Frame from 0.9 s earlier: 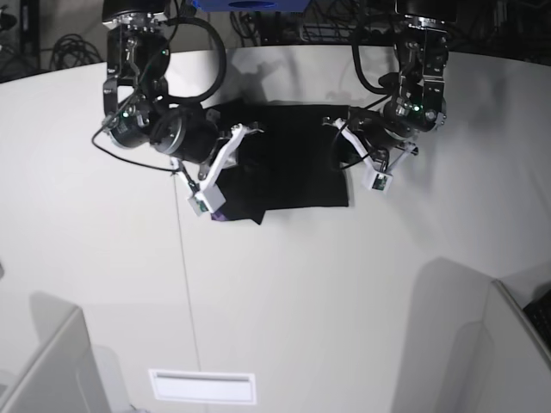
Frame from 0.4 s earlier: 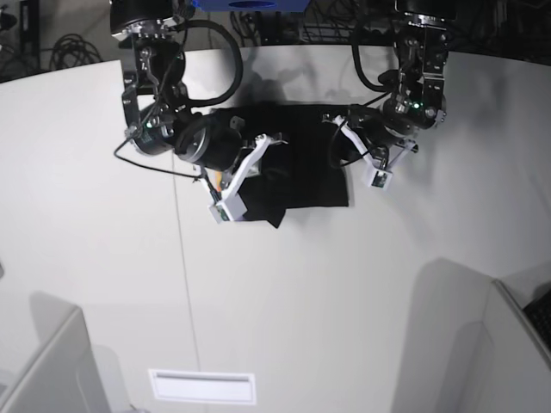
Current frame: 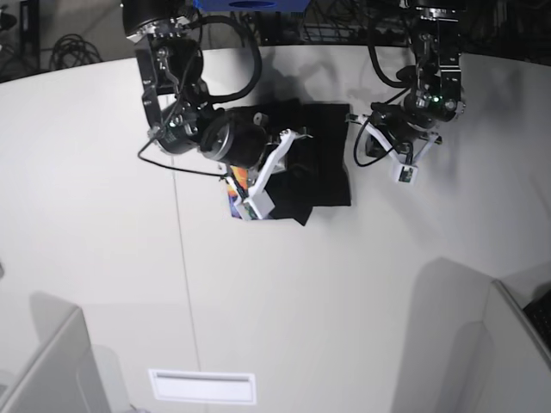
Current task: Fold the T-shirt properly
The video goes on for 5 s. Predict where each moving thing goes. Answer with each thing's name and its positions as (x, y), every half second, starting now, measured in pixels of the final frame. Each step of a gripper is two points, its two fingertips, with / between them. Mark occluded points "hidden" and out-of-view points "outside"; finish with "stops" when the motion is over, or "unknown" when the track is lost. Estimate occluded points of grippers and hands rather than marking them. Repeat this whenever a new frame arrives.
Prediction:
black T-shirt with sun print: (287, 160) (287, 159) (287, 158) (288, 157) (288, 157) (288, 157) (293, 157) (296, 157) (296, 157) (296, 157) (309, 152)
robot's left gripper: (368, 155)/(368, 155) (382, 143)/(382, 143) (422, 122)/(421, 122) (471, 112)/(471, 112) (498, 110)/(497, 110) (495, 111)/(495, 111) (496, 111)/(496, 111) (455, 133)/(455, 133) (376, 169)/(336, 157) (332, 161)/(314, 160) (353, 171)/(347, 166)
robot's right gripper: (308, 177)/(304, 178) (306, 178)/(302, 179) (305, 173)/(301, 173) (325, 191)/(302, 193) (250, 207)/(250, 207) (286, 184)/(286, 184) (308, 193)/(307, 193) (303, 144)/(303, 144) (186, 173)/(186, 173) (160, 172)/(160, 172) (160, 172)/(160, 172)

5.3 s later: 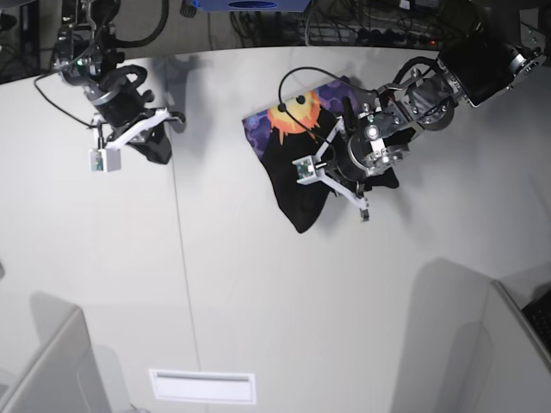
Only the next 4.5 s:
black T-shirt with sun print: (317, 149) (295, 149) (275, 145) (273, 139) (281, 143) (284, 152) stops
robot's left gripper: (331, 175)/(330, 167) (300, 181)/(299, 173) (272, 174)/(273, 167) (271, 172)/(272, 164) (282, 210)/(286, 177) (297, 287)/(279, 251) (412, 149)/(412, 149) outside outside outside
robot's right gripper: (161, 167)/(161, 167) (161, 164)/(161, 164) (160, 168)/(160, 168) (160, 170)/(160, 170) (160, 171)/(160, 171) (159, 161)/(159, 161) (125, 65)/(125, 65) outside outside outside

